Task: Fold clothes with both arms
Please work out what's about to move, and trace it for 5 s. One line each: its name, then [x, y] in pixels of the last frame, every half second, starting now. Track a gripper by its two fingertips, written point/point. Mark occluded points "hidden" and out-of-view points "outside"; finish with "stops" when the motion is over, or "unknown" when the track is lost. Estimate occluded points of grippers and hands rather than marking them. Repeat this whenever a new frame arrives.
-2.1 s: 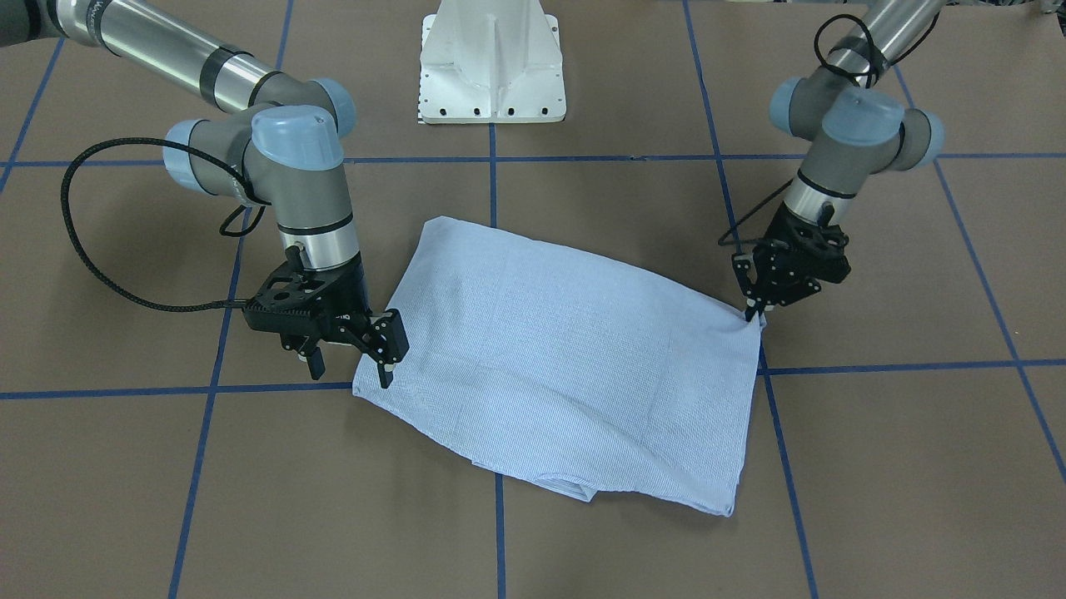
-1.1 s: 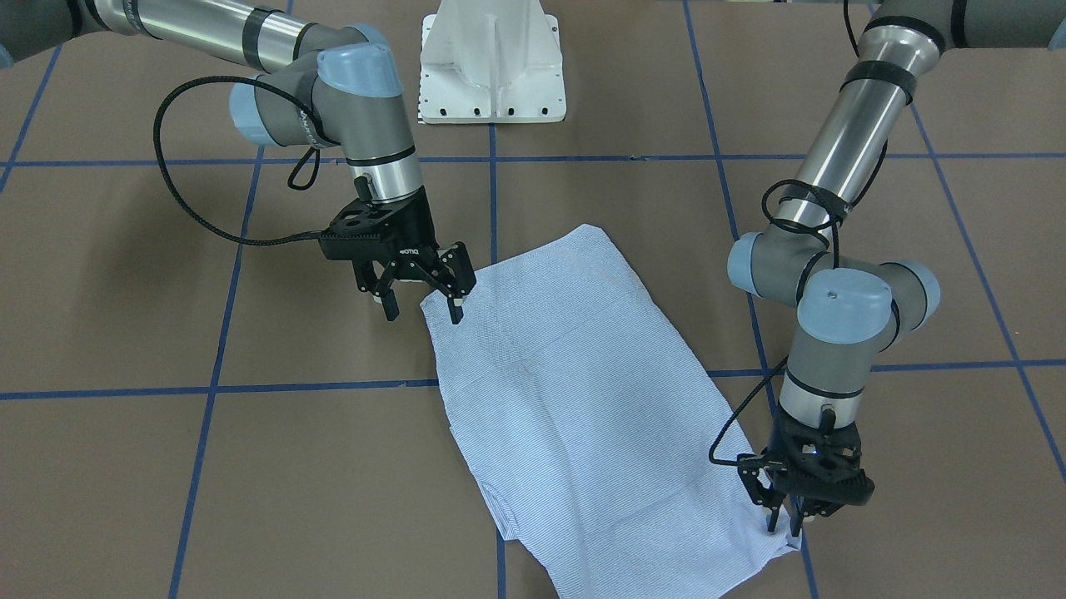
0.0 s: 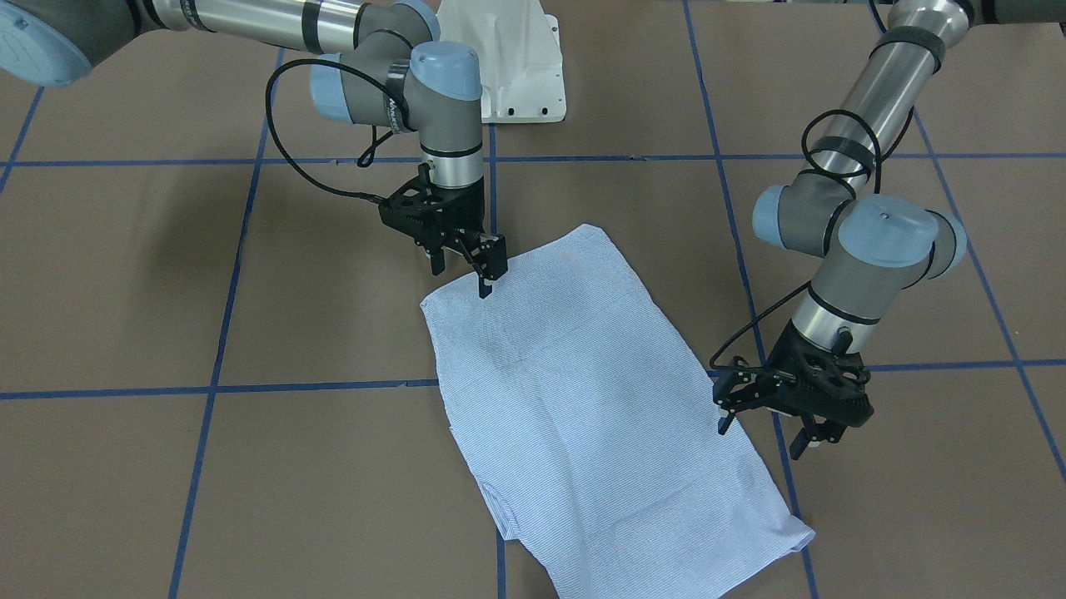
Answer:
robot's left gripper: [788, 454]/[722, 431] [789, 451]/[723, 428] [790, 450]/[724, 427] [790, 450]/[724, 427] [790, 450]/[724, 427] [768, 423]/[704, 400] [707, 289]/[656, 271] [658, 246]/[624, 243] [628, 239]/[600, 239] [611, 230]/[583, 230] [605, 231]/[582, 232]
robot's right gripper: [484, 294]/[440, 273] [483, 303]/[445, 283] [485, 305]/[451, 287] [488, 308]/[459, 292] [479, 301]/[476, 300] stops

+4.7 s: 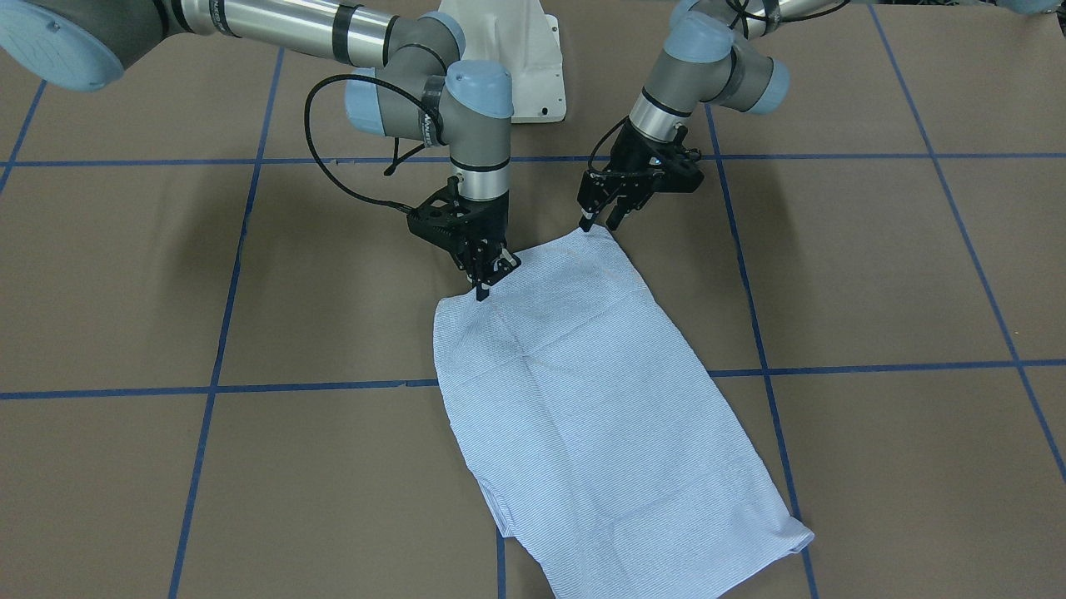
light blue striped shirt: [601, 428] [595, 425] [589, 422] [568, 391] [532, 333] [497, 275] [478, 252] [480, 276] [485, 304] [489, 325] [487, 341]
robot's left gripper: [609, 230]/[583, 230] [599, 232]/[583, 233] [591, 236]/[590, 236] [554, 222]/[553, 222] [524, 159]/[524, 159] [539, 99]/[539, 99] [538, 109]/[537, 109] [547, 162]/[546, 162] [567, 254]/[567, 254] [569, 310]/[568, 310] [584, 345]/[584, 345]
robot's right gripper: [481, 297]/[480, 297] [482, 297]/[480, 296] [480, 295]/[478, 295] [443, 250]/[442, 250] [421, 157]/[420, 157] [417, 90]/[416, 90] [417, 118]/[416, 118] [422, 171]/[421, 170] [435, 261]/[433, 261] [459, 333]/[458, 332] [452, 350]/[450, 349]

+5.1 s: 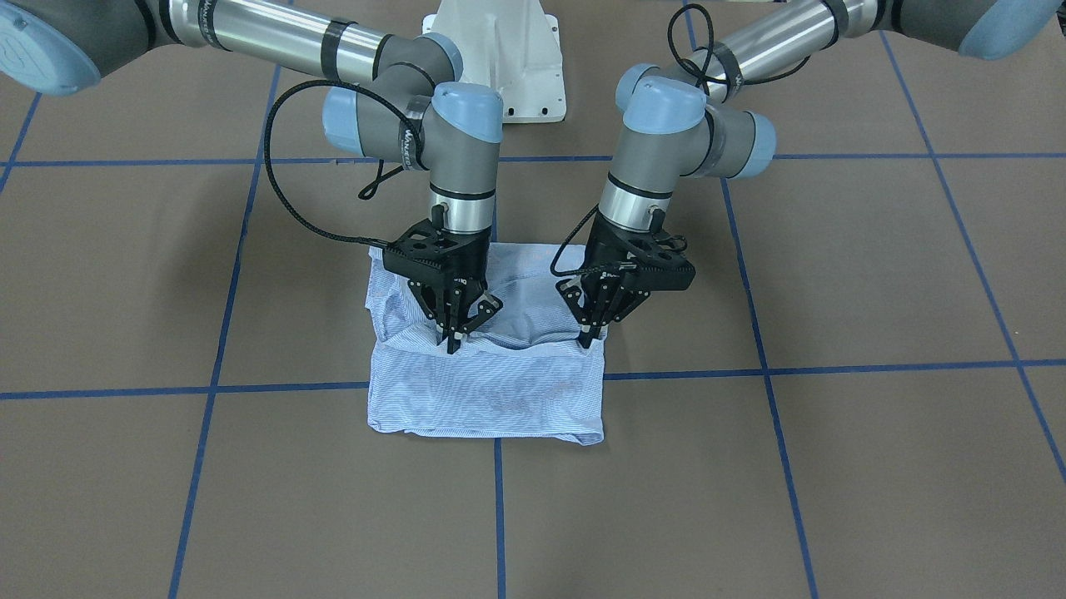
robot's left gripper: [590, 350]/[589, 350] [601, 360]/[596, 360] [670, 360]/[621, 350] [703, 360]/[638, 343] [704, 360]/[640, 343] [705, 360]/[641, 343] [707, 359]/[643, 343] [707, 358]/[643, 343] [709, 348]/[645, 332] [740, 316]/[677, 296] [897, 292]/[828, 266]
robot's right gripper: [450, 352]/[448, 351] [455, 366]/[426, 356] [493, 351]/[432, 336] [489, 290]/[429, 277] [463, 255]/[406, 243] [459, 272]/[403, 262] [438, 288]/[383, 276] [450, 289]/[394, 280] [455, 272]/[396, 266] [394, 269]/[329, 264] [257, 269]/[183, 266]

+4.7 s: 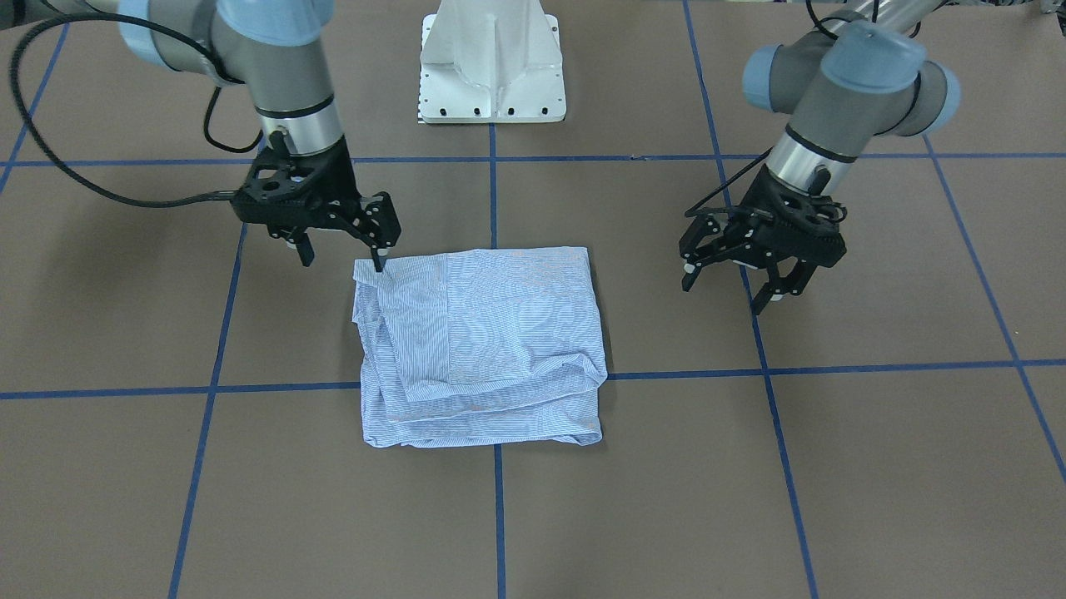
robot's left gripper: [781, 303]/[717, 280] [991, 281]/[915, 254] outside outside outside outside outside outside outside stops
robot's right gripper: [349, 267]/[281, 262] [179, 271]/[100, 271] outside outside outside outside outside outside stops

